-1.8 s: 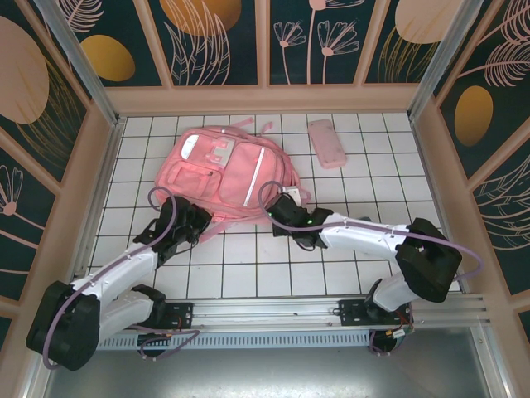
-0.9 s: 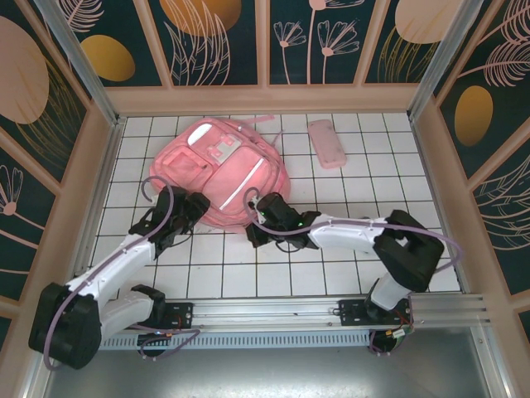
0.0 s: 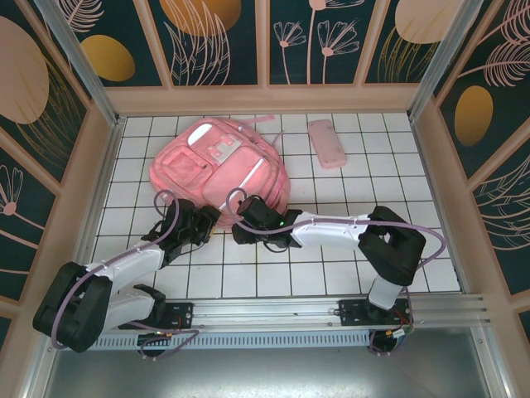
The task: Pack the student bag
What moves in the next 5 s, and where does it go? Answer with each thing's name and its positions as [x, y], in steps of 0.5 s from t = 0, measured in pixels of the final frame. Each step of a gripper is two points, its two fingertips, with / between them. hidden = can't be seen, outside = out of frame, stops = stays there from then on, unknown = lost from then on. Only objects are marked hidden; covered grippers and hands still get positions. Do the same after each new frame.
robot's left gripper: [214, 225]/[220, 214] [214, 230]/[217, 224] [217, 228]/[217, 227] [216, 227]/[217, 227] [221, 221]/[221, 221] [222, 217]/[223, 216] [214, 224]/[214, 223] [214, 223]/[214, 222] [214, 223]/[214, 222] [215, 222]/[215, 221] [220, 216]/[220, 215]
robot's right gripper: [238, 231]/[251, 228] [240, 230]/[251, 226] [239, 230]/[246, 227] [243, 230]/[243, 230] [263, 217]/[263, 217] [268, 211]/[268, 211] [273, 208]/[278, 206] [256, 226]/[266, 221] [258, 221]/[261, 220] [270, 214]/[271, 213] [278, 204]/[278, 204]

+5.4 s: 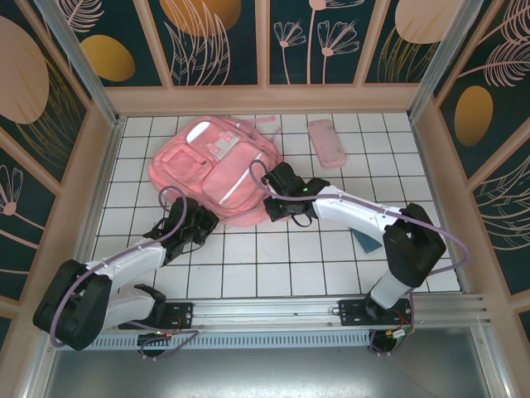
pink backpack: [219, 171] [219, 171] [219, 171] [219, 171] [218, 171] [225, 174] [240, 179] [245, 180] stops
robot's left gripper: [216, 218]/[216, 218] [214, 220]/[215, 220] [213, 221]/[214, 220] [213, 221]/[213, 221] [211, 220]/[212, 219] [207, 222]/[207, 221] [198, 210]/[211, 200] [205, 230]/[215, 217] [212, 224]/[212, 223] [206, 224]/[206, 224] [206, 223]/[206, 222]
robot's right gripper: [272, 207]/[274, 206] [268, 209]/[278, 204] [262, 214]/[269, 210] [268, 209]/[269, 208] [285, 196]/[286, 196] [284, 206]/[285, 206] [268, 231]/[268, 231] [252, 228]/[252, 228] [257, 229]/[257, 229] [305, 205]/[305, 205] [263, 232]/[274, 226]

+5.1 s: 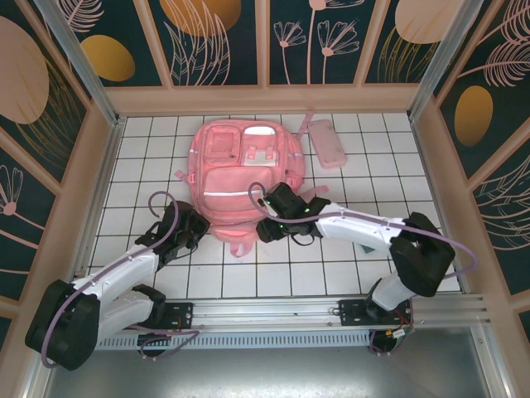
robot's left gripper: [206, 223]/[206, 222] [201, 225]/[208, 216] [215, 225]/[222, 214] [224, 227]/[229, 216] [227, 227]/[228, 226] [227, 226]/[227, 225] [223, 224]/[223, 224] [221, 219]/[221, 219] [213, 220]/[213, 219] [214, 207]/[228, 202] [270, 206]/[284, 212]
robot's right gripper: [262, 232]/[274, 226] [265, 230]/[266, 229] [257, 226]/[257, 226] [253, 226]/[253, 226] [253, 229]/[261, 226] [250, 231]/[258, 228] [252, 224]/[252, 224] [262, 218]/[262, 218] [273, 206]/[288, 206] [289, 197]/[302, 205] [298, 207]/[307, 215]

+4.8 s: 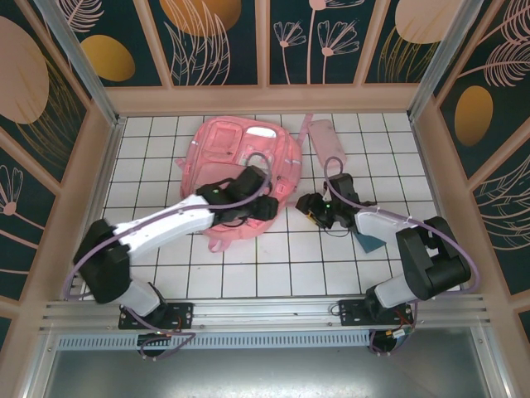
robot's left gripper: [257, 204]/[272, 207] [266, 203]/[277, 213] [265, 202]/[266, 202] [263, 191]/[263, 192] [253, 181]/[253, 182] [247, 180]/[248, 180] [251, 185]/[252, 186] [246, 183]/[260, 188] [234, 193]/[249, 201] [227, 197]/[235, 202] [229, 197]/[241, 203]
robot's right gripper: [297, 207]/[307, 215] [300, 208]/[308, 216] [293, 208]/[300, 216] [271, 204]/[278, 212] [271, 203]/[272, 203] [269, 202]/[270, 202] [273, 194]/[279, 200] [266, 192]/[273, 200] [257, 196]/[266, 205] [264, 208]/[264, 208] [267, 205]/[267, 205]

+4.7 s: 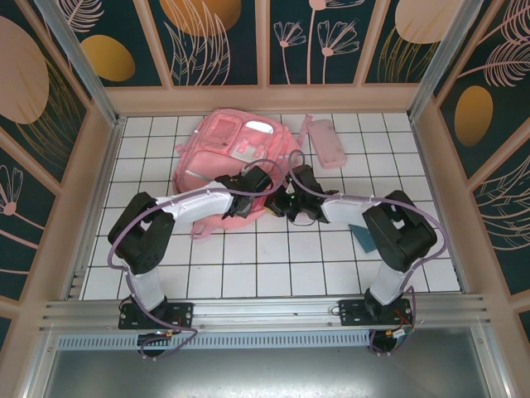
pink backpack: [234, 168] [247, 172] [247, 172] [247, 172] [246, 172] [247, 168] stops
robot's left gripper: [227, 197]/[235, 202] [227, 186]/[247, 194] [219, 200]/[238, 211] [222, 209]/[236, 221] [221, 209]/[235, 221] [226, 200]/[239, 211] [228, 203]/[236, 212] [235, 210]/[240, 217] [239, 214]/[239, 214] [239, 214]/[239, 214] [217, 194]/[238, 200]
robot's right gripper: [264, 206]/[264, 206] [272, 203]/[273, 203] [281, 197]/[291, 202] [266, 197]/[274, 207] [265, 204]/[266, 204] [265, 176]/[266, 176] [267, 170]/[267, 171] [268, 171]/[269, 171] [275, 173]/[283, 181] [268, 200]/[277, 204] [265, 197]/[278, 199]

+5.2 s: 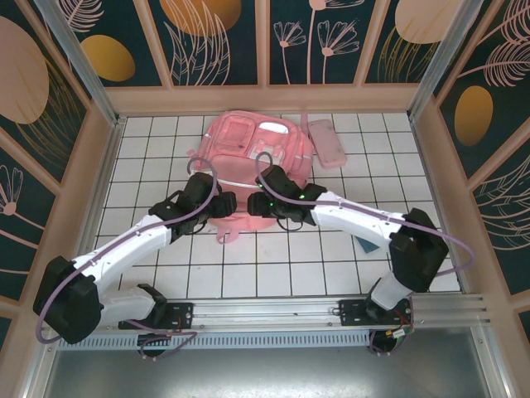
robot's left gripper: [209, 201]/[230, 199] [216, 220]/[226, 210] [224, 216]/[230, 206] [228, 218]/[231, 210] [230, 215]/[230, 214] [224, 197]/[224, 197] [223, 199]/[224, 199] [224, 197]/[225, 197] [222, 198]/[223, 198] [217, 197]/[218, 197] [222, 203]/[222, 203]
robot's right gripper: [254, 205]/[268, 205] [254, 218]/[264, 218] [257, 221]/[266, 221] [260, 216]/[268, 216] [249, 203]/[259, 204] [243, 203]/[256, 204] [238, 207]/[250, 208] [239, 203]/[239, 203] [259, 198]/[259, 198] [295, 186]/[295, 186] [304, 176]/[304, 176]

